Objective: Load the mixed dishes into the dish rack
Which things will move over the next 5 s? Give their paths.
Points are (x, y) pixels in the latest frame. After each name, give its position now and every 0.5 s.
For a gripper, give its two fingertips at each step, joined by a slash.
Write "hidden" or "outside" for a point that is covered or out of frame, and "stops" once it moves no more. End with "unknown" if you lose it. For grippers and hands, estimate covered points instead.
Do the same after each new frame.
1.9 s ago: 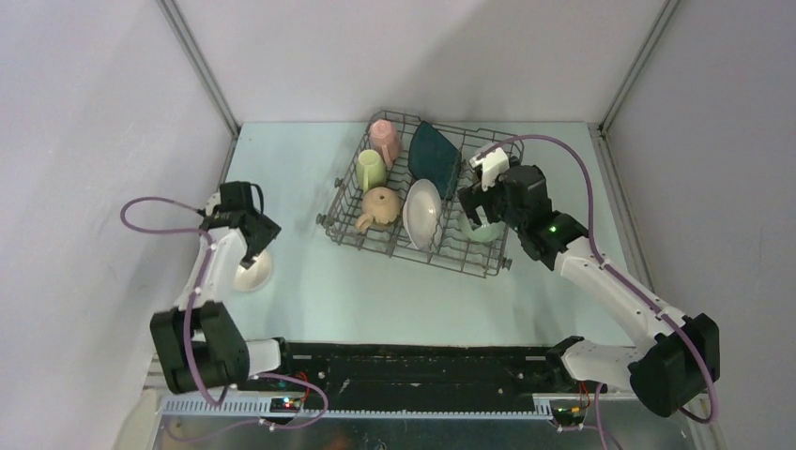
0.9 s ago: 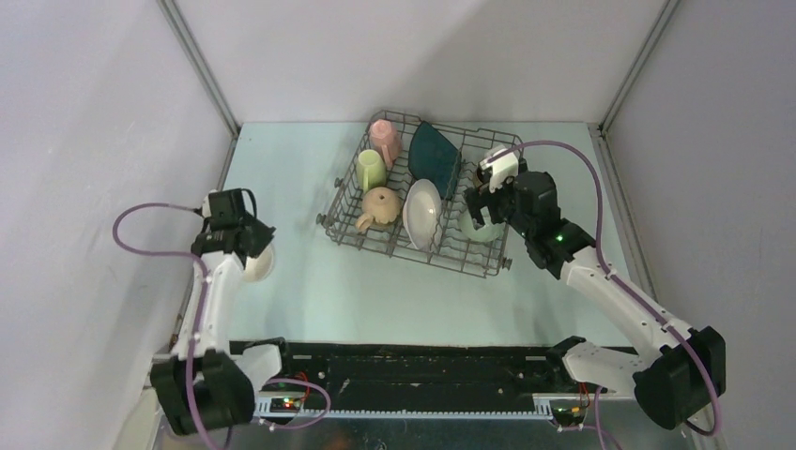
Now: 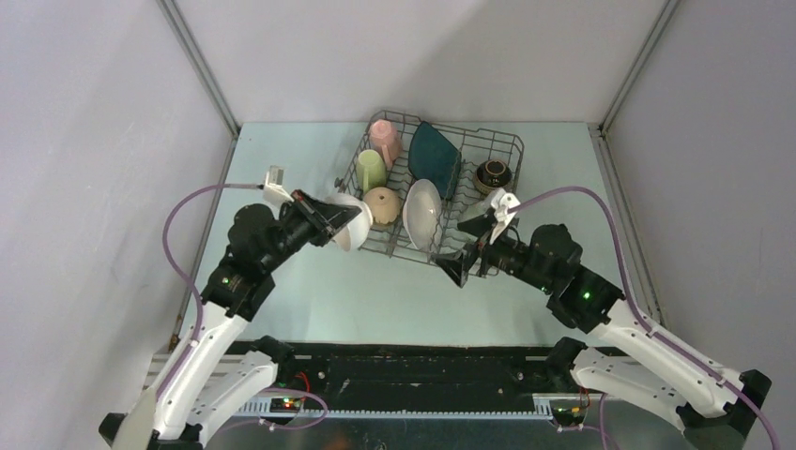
white bowl: (351, 221) (372, 223) (372, 223) (372, 223) (372, 223) (372, 223) (382, 231) (396, 227) (412, 218) (433, 218) (457, 216)
robot's left gripper: (359, 208)/(359, 208) (377, 211)/(377, 211) (376, 210)/(376, 210) (377, 210)/(377, 210) (377, 210)/(377, 210) (377, 209)/(377, 209) (381, 215)/(381, 213) (386, 215)/(385, 204) (380, 223)/(383, 203) (373, 227)/(379, 207) (361, 227)/(373, 210)
robot's right gripper: (431, 255)/(455, 226) (404, 264)/(427, 232) (373, 243)/(402, 216) (363, 241)/(392, 213) (367, 248)/(395, 222) (369, 245)/(391, 225) (379, 250)/(398, 230) (393, 247)/(413, 228) (411, 237)/(432, 221) (432, 232)/(455, 219) (458, 233)/(482, 219)

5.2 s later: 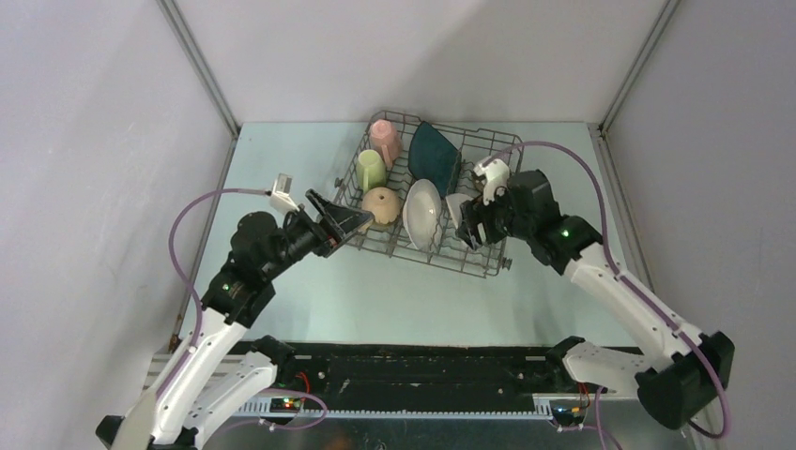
white bowl: (464, 215) (479, 233) (485, 239) (486, 238) (480, 240) stops
robot's left gripper: (357, 228)/(371, 214) (336, 238)/(359, 229) (330, 242)/(356, 233) (329, 243)/(354, 235) (328, 243)/(354, 235) (317, 239)/(344, 229) (284, 243)/(314, 227) (279, 249)/(308, 234) (259, 236)/(291, 225) (263, 221)/(295, 212) (248, 238)/(280, 225)
robot's right gripper: (459, 231)/(482, 216) (464, 239)/(487, 223) (473, 245)/(494, 226) (474, 245)/(495, 225) (463, 239)/(494, 220) (475, 224)/(509, 214) (524, 220)/(562, 225) (536, 222)/(573, 230) (537, 220)/(572, 226) (532, 215)/(567, 219) (532, 216)/(567, 219)

